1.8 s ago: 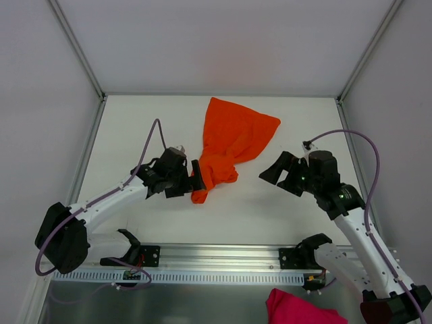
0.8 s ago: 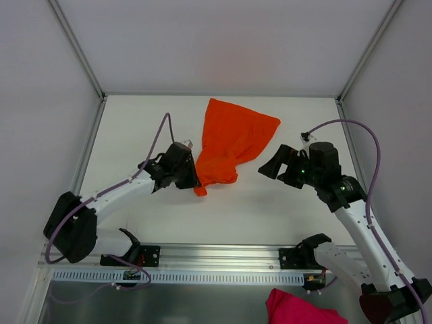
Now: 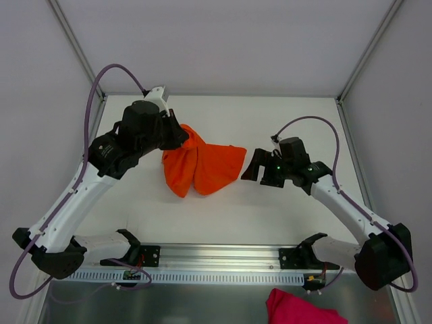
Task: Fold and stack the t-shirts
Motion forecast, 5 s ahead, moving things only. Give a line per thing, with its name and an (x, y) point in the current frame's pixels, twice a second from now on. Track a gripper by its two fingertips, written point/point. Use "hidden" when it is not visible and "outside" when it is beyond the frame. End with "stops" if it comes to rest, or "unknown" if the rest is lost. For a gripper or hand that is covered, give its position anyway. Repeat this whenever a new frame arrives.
orange t-shirt: (200, 163) (199, 167) (197, 175) (197, 175) (197, 175) (197, 175) (197, 175) (196, 175) (199, 176) stops
left gripper: (188, 137)/(186, 139) (188, 145)/(179, 151) (188, 164)/(171, 172) (187, 191)/(173, 193) (186, 197)/(175, 198) (180, 195)/(178, 197) (177, 196)/(174, 198) (170, 200)/(168, 202) (166, 202)/(164, 204) (164, 202)/(162, 204) (162, 201)/(160, 203)
right gripper: (241, 178)/(261, 183) (236, 173)/(255, 175) (232, 164)/(251, 163) (235, 165)/(254, 164) (239, 166)/(258, 165) (236, 162)/(254, 161) (216, 145)/(235, 145) (209, 144)/(225, 144) (221, 154)/(238, 151) (234, 156)/(252, 151) (243, 158)/(258, 154)

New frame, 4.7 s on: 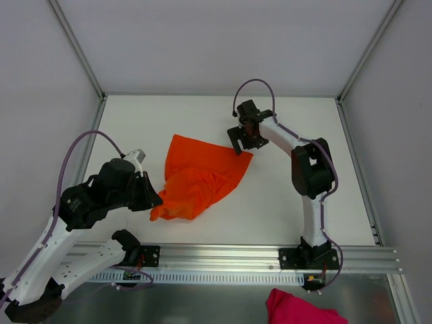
orange t-shirt: (200, 176) (202, 176) (207, 175) (214, 174) (217, 166) (215, 154) (213, 143) (217, 145) (219, 145) (217, 142) (220, 150)
left gripper: (163, 201)/(161, 203) (161, 200)/(159, 203) (160, 199)/(158, 201) (157, 193)/(155, 195) (157, 177)/(155, 180) (160, 154)/(158, 156) (163, 132)/(160, 135) (161, 134)/(158, 137) (157, 130)/(154, 132) (148, 111)/(146, 114) (156, 117)/(154, 120)
right gripper: (238, 155)/(257, 148) (246, 160)/(259, 158) (257, 158)/(259, 157) (270, 144)/(273, 145) (279, 136)/(282, 137) (285, 131)/(288, 133) (291, 127)/(294, 129) (303, 129)/(305, 132) (315, 130)/(317, 133) (327, 128)/(328, 131) (324, 129)/(325, 132)

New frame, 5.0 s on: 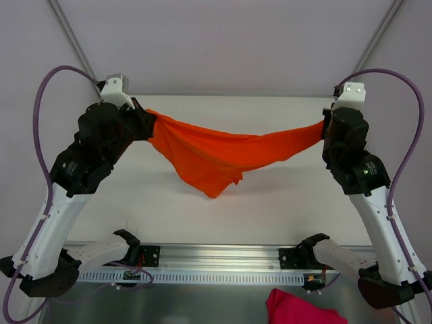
orange t-shirt: (220, 150) (224, 155) (224, 192) (222, 198) (221, 198) (218, 197) stops
left gripper: (156, 116)/(154, 119) (159, 129)/(157, 131) (146, 165)/(144, 168) (155, 180)/(152, 182) (175, 171)/(163, 173) (189, 169)/(172, 173) (201, 192)/(186, 194) (206, 227)/(193, 222) (212, 237)/(201, 229) (221, 243)/(209, 233) (219, 242)/(210, 234)
right gripper: (323, 128)/(325, 132) (330, 137)/(331, 140) (344, 164)/(345, 167) (317, 175)/(318, 178) (293, 172)/(306, 173) (285, 173)/(303, 174) (286, 176)/(303, 177) (282, 176)/(300, 176) (280, 177)/(298, 177) (280, 179)/(298, 179) (282, 182)/(300, 182)

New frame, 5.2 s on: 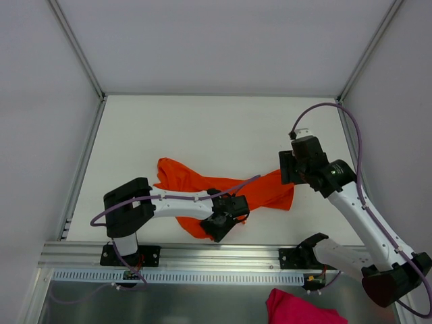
orange t-shirt: (218, 196) (218, 195) (219, 194) (220, 191) (221, 190) (221, 189) (222, 187) (223, 184) (223, 182) stops
left gripper: (217, 242)/(209, 234) (217, 237)/(214, 235) (215, 229)/(212, 227) (213, 214)/(210, 213) (208, 210)/(206, 208) (207, 209)/(204, 208) (205, 201)/(202, 200) (202, 188)/(199, 187) (196, 181)/(193, 180) (192, 179)/(189, 178) (191, 180)/(188, 178)
right gripper: (283, 184)/(301, 183) (282, 200)/(299, 200) (279, 201)/(296, 203) (277, 212)/(295, 214) (276, 215)/(294, 217) (272, 206)/(288, 208) (273, 199)/(285, 201) (275, 191)/(282, 192) (275, 189)/(281, 190) (272, 190)/(286, 191) (279, 182)/(297, 184)

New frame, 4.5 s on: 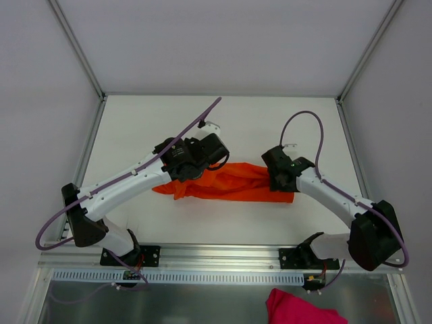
orange t-shirt: (226, 182) (226, 182) (226, 182) (226, 182) (225, 182) (225, 182) (229, 168) (235, 146) (227, 148) (232, 166) (240, 176)
left gripper: (192, 180)/(189, 178) (191, 180)/(188, 178) (191, 180)/(188, 178) (190, 179)/(187, 178) (189, 179)/(186, 177) (188, 178)/(185, 177) (188, 168)/(185, 167) (188, 152)/(186, 150) (178, 147)/(175, 146) (180, 153)/(178, 155) (180, 153)/(179, 156)
right gripper: (271, 190)/(287, 192) (280, 181)/(298, 183) (288, 172)/(309, 175) (292, 170)/(310, 173) (292, 173)/(304, 175) (293, 175)/(299, 176) (300, 152)/(304, 153) (312, 113)/(315, 113) (314, 122)/(318, 123) (317, 143)/(321, 144) (326, 150)/(328, 153)

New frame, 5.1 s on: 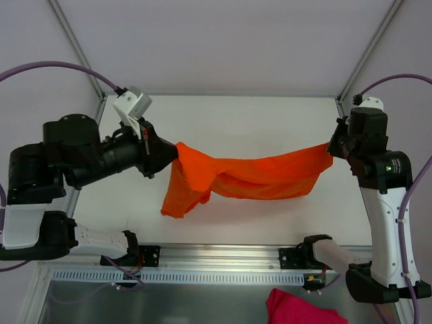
orange t-shirt: (241, 177) (246, 180) (268, 186) (254, 196) (242, 204) (241, 202) stops
left gripper: (178, 150)/(177, 154) (164, 164)/(164, 169) (177, 159)/(176, 164) (190, 174)/(188, 176) (200, 187)/(198, 187) (202, 178)/(198, 178) (204, 169)/(198, 168) (205, 166)/(193, 165) (207, 169)/(186, 167) (215, 169)/(195, 167) (223, 169)/(204, 166)
right gripper: (328, 149)/(330, 153) (365, 144)/(365, 148) (346, 134)/(346, 139) (317, 152)/(320, 155) (290, 167)/(296, 169) (286, 164)/(296, 166) (282, 160)/(296, 163) (280, 162)/(296, 165) (280, 169)/(298, 171) stops

